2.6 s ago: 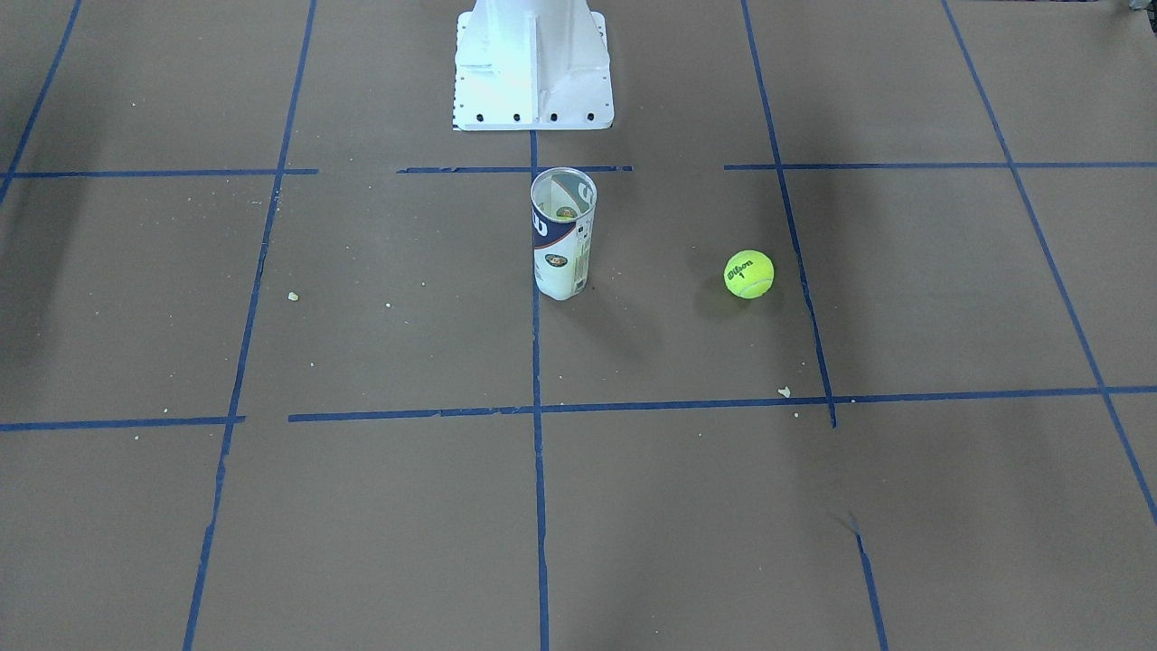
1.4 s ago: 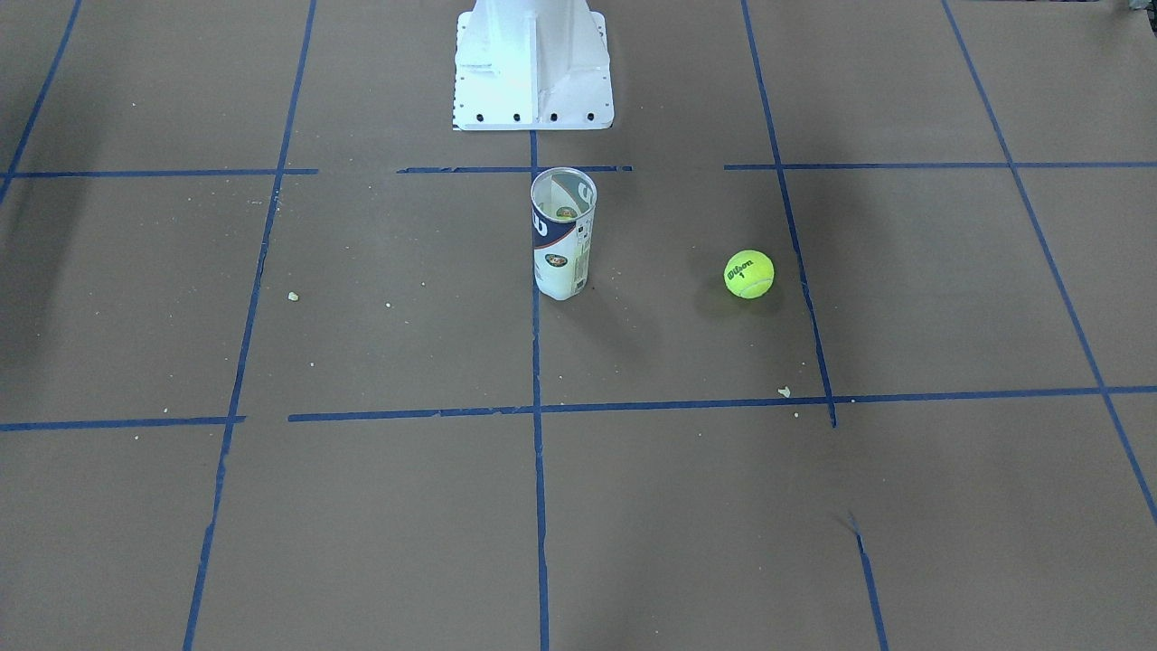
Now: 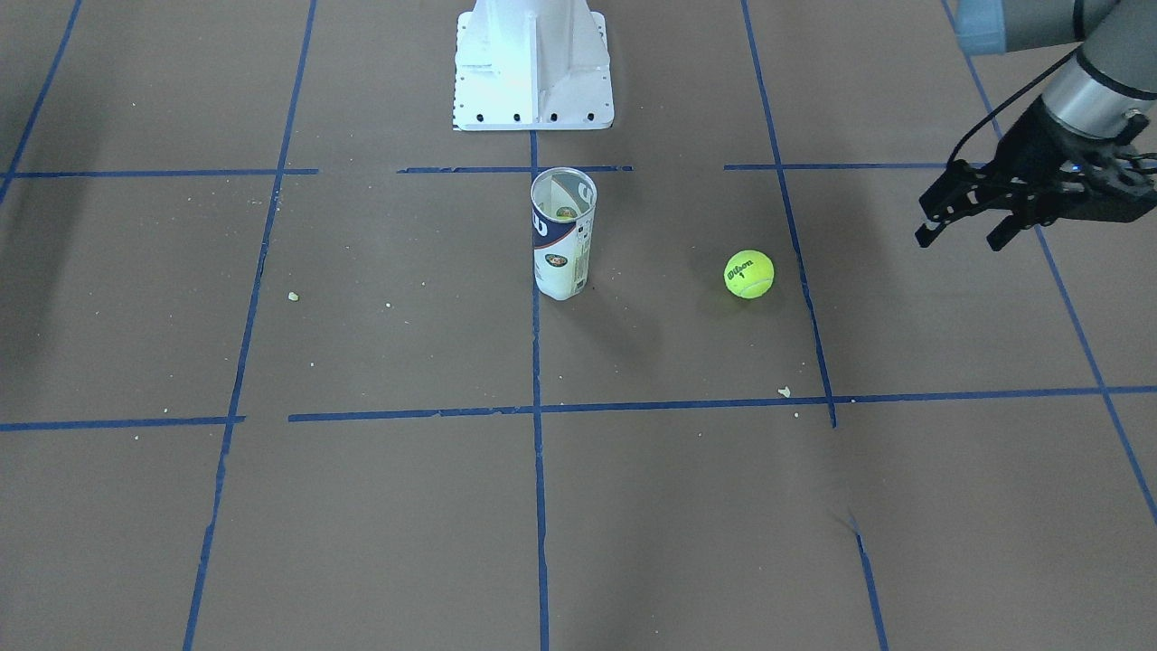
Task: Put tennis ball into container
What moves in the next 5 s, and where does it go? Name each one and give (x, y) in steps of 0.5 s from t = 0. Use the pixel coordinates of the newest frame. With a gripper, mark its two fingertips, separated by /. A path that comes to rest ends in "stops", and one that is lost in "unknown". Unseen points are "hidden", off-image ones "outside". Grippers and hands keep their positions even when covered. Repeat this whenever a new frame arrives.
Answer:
yellow tennis ball: (748, 275) (748, 275) (748, 275) (748, 275) (748, 275) (748, 275) (748, 275) (750, 258) (752, 241) (722, 201) (684, 154)
robot's left gripper: (994, 248)/(927, 244) (828, 267)/(765, 270) (790, 277)/(730, 283) (782, 277)/(724, 284) (780, 279)/(723, 287) (777, 280)/(721, 288) (777, 282)/(721, 290) (764, 283)/(725, 290) (767, 251)/(725, 256) (769, 190)/(723, 200) (708, 154)/(661, 168)

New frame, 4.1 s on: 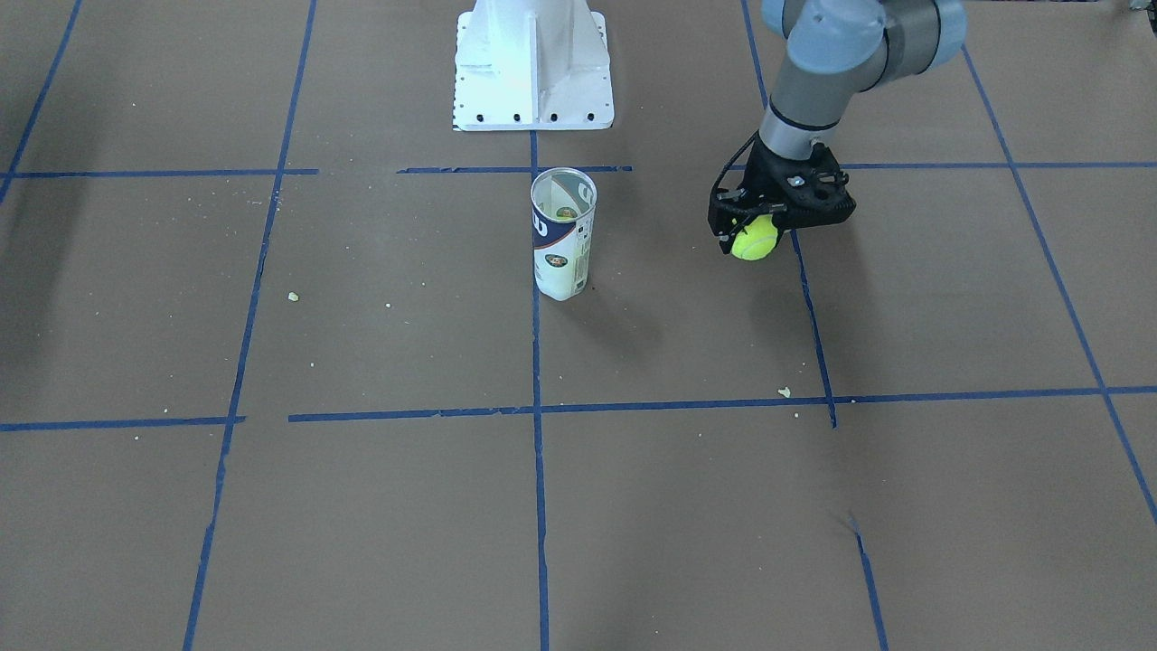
yellow tennis ball: (752, 237) (713, 190) (672, 147) (606, 157) (579, 163) (561, 167) (563, 169) (564, 181) (563, 196) (562, 208) (562, 208)
robot's left gripper: (774, 237)/(731, 242) (756, 179)/(710, 190) (691, 155)/(644, 169) (617, 163)/(569, 181) (582, 168)/(535, 186) (581, 169)/(534, 186) (584, 171)/(537, 188) (591, 169)/(535, 188) (597, 163)/(528, 186) (687, 178)/(613, 191) (917, 248)/(836, 251)

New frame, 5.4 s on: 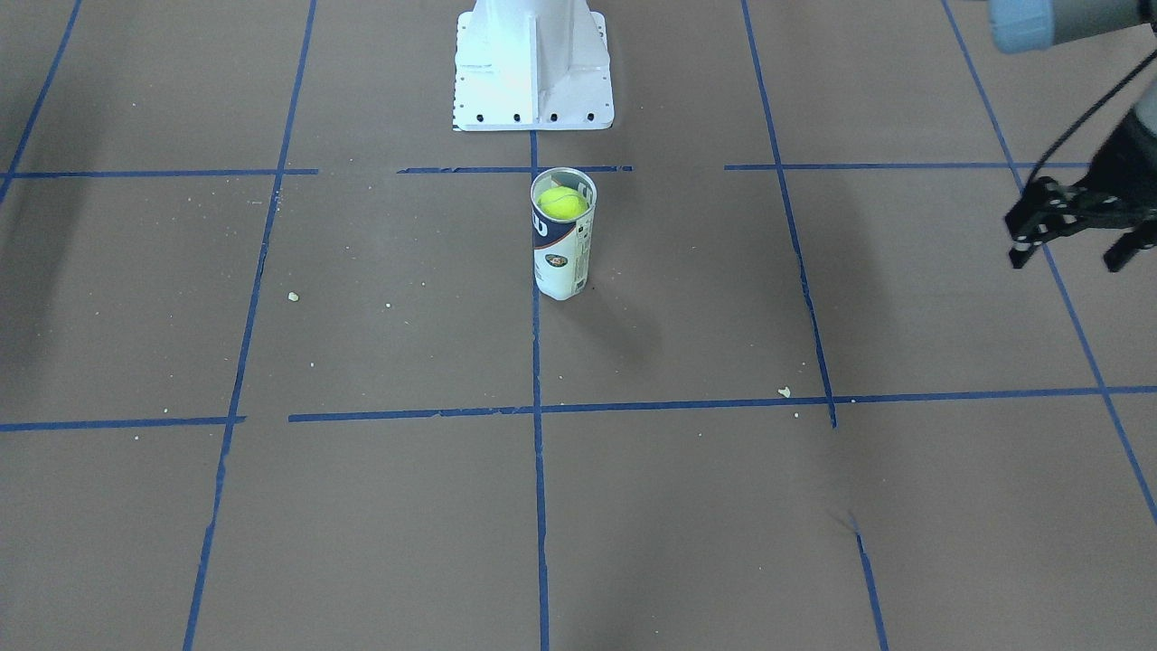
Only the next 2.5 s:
robot's left gripper: (1131, 265)/(1041, 260) outside outside outside stops

